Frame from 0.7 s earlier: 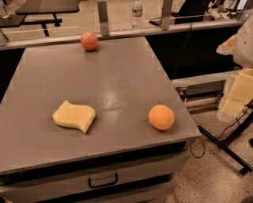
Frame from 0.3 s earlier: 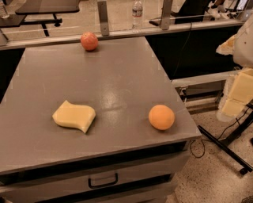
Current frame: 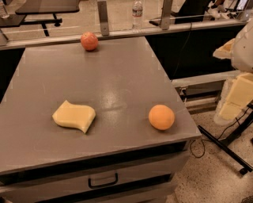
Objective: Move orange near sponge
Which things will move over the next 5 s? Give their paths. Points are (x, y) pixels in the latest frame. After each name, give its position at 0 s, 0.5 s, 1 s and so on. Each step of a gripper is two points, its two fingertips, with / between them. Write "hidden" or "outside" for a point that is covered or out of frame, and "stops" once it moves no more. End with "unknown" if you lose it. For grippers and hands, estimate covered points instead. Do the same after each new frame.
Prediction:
orange: (162, 117) (162, 117) (162, 117) (162, 117) (161, 118) (153, 106) (136, 96) (118, 94) (107, 103) (101, 110) (101, 112)
robot gripper: (214, 55)/(219, 122) (189, 70)/(197, 137) (173, 83)/(181, 141) (162, 95)/(168, 140) (156, 107)/(160, 132) (147, 96)/(151, 120) (131, 86)/(134, 110) (113, 83)/(117, 107) (102, 93)/(107, 117) (99, 97)/(104, 124) (108, 90)/(114, 128)

